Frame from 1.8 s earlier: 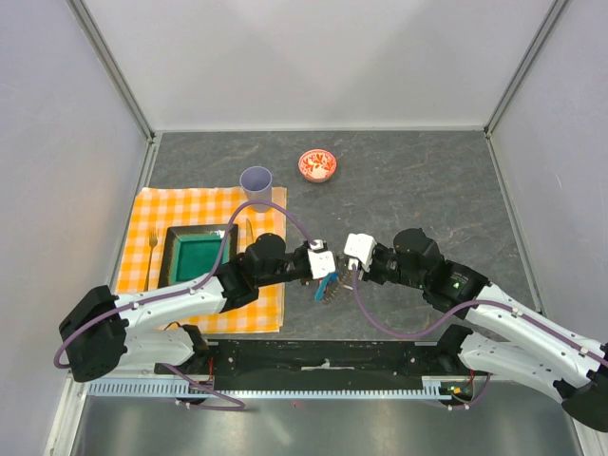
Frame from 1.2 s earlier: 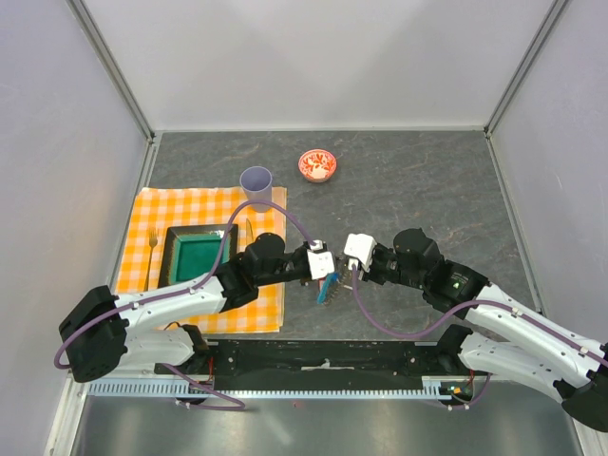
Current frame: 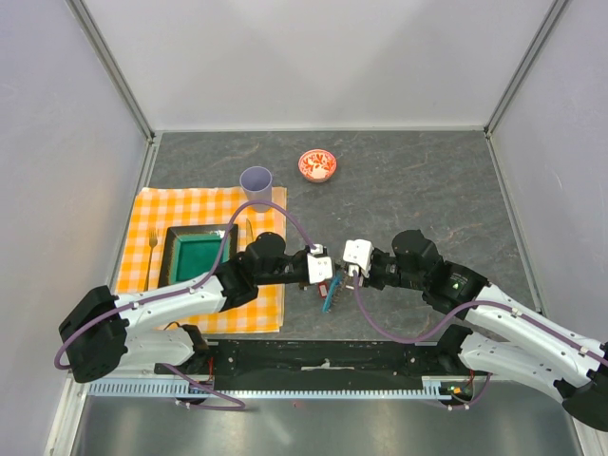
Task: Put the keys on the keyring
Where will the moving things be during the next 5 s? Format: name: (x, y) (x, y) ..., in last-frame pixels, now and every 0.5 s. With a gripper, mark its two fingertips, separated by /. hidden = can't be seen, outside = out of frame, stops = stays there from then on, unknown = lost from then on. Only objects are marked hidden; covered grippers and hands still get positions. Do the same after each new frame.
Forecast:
large metal keyring holder with blue handle: (335, 284) (337, 280) (337, 278) (326, 282) (318, 284) stops
key with red tag: (323, 289) (324, 290) (324, 292) (327, 310) (329, 324) stops
key with blue tag: (337, 281) (336, 279) (336, 277) (342, 283) (349, 290) (352, 292) stops
robot's left gripper: (341, 267)/(341, 267) (342, 263)/(342, 263) (338, 261)/(338, 261) (337, 255)/(337, 255) (313, 243)/(323, 255) (310, 269)/(324, 280) (350, 270)/(362, 280) (326, 241)/(339, 251) (301, 240)/(313, 246) (316, 253)/(325, 258) (331, 263)/(338, 269)
robot's right gripper: (346, 266)/(346, 266) (349, 260)/(349, 260) (347, 257)/(347, 257) (346, 260)/(346, 260) (351, 255)/(351, 255) (364, 240)/(364, 240) (370, 235)/(370, 235) (376, 230)/(376, 230) stops

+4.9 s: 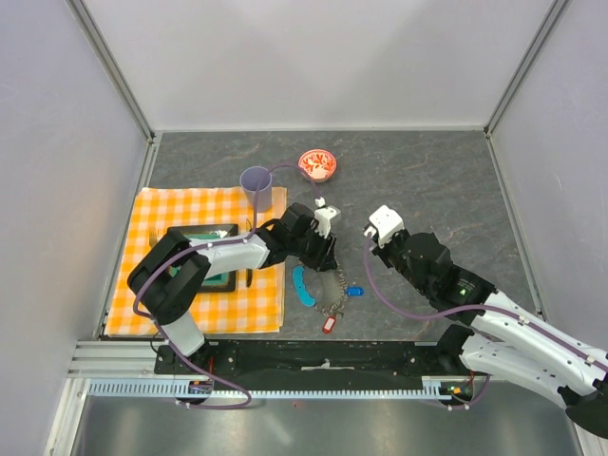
robot's left gripper: (329, 261)/(336, 266) (334, 267)/(341, 272) (337, 267)/(341, 270) (337, 269)/(341, 272) (331, 268)/(335, 273) (335, 272)/(337, 278) (340, 273)/(341, 277) (339, 259)/(341, 264) (316, 238)/(325, 248) (268, 212)/(285, 225) (253, 221)/(270, 232)
robot's right gripper: (375, 230)/(375, 230) (375, 230)/(375, 230) (375, 231)/(375, 231) (375, 231)/(375, 231) (374, 231)/(374, 231) (375, 231)/(375, 231) (375, 231)/(375, 231) (379, 228)/(379, 228) (391, 234)/(391, 234) (394, 240)/(394, 240) (384, 222)/(384, 222)

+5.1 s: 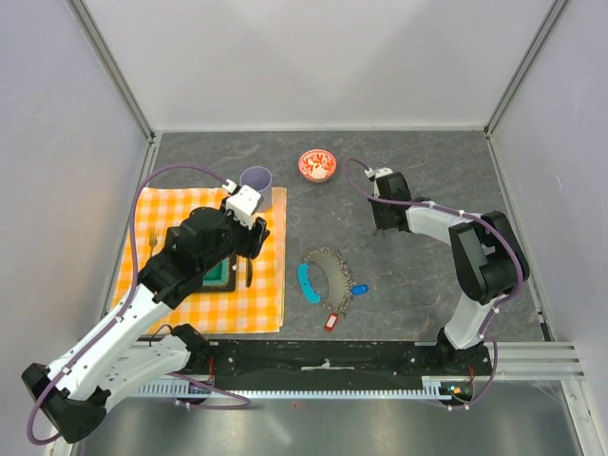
large metal keyring holder with blue handle: (325, 279) (325, 279) (325, 279) (325, 279) (325, 279) (324, 278) (322, 273) (325, 260) (328, 247) (329, 250) (325, 260)
key with red tag: (331, 322) (331, 322) (331, 322) (331, 322) (331, 322) (331, 320) (330, 313) (319, 301) (307, 289) (327, 289) (328, 303)
key with blue tag: (359, 289) (359, 289) (359, 289) (359, 289) (359, 289) (357, 291) (350, 294) (333, 291) (316, 287) (329, 291) (335, 299)
robot's left gripper: (251, 220)/(268, 231) (250, 220)/(267, 231) (251, 220)/(268, 231) (252, 220)/(268, 231) (252, 221)/(268, 231) (253, 221)/(269, 232) (275, 232)/(289, 242) (292, 229)/(302, 243) (321, 235)/(326, 250) (326, 241)/(327, 246) (328, 247)/(328, 247)
robot's right gripper: (384, 221)/(384, 221) (380, 221)/(387, 220) (377, 210)/(387, 208) (354, 249)/(359, 242) (347, 266)/(350, 258) (342, 262)/(342, 262) (338, 256)/(338, 256) (331, 234)/(331, 234) (331, 233)/(331, 233) (331, 241)/(331, 241) (329, 244)/(329, 244)

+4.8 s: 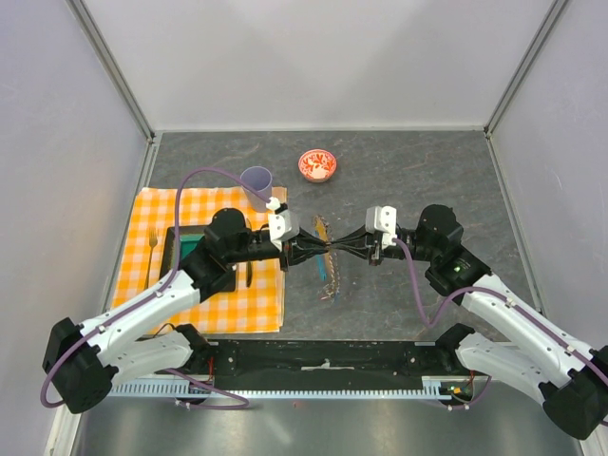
key with red tag: (333, 295) (321, 314) (326, 293) (340, 309) (340, 304) (327, 305) (313, 303) (319, 303) (315, 307) (320, 301) (329, 301)
key with blue tag: (335, 294) (334, 305) (328, 295) (346, 304) (347, 302) (331, 305) (315, 307) (323, 305) (315, 305) (325, 302) (334, 302)
robot's left gripper: (328, 245)/(328, 248) (328, 249)/(328, 249) (324, 248)/(324, 248) (325, 254)/(325, 254) (324, 256)/(324, 256) (327, 256)/(327, 256) (329, 256)/(329, 256) (318, 240)/(321, 249) (312, 242)/(316, 253) (316, 245)/(319, 256) (322, 250)/(324, 259)
robot's right gripper: (330, 243)/(330, 243) (329, 245)/(329, 245) (335, 245)/(336, 237) (335, 254)/(336, 245) (332, 259)/(332, 252) (331, 259)/(331, 255) (331, 257)/(331, 257) (326, 253)/(326, 253) (324, 249)/(324, 249) stops

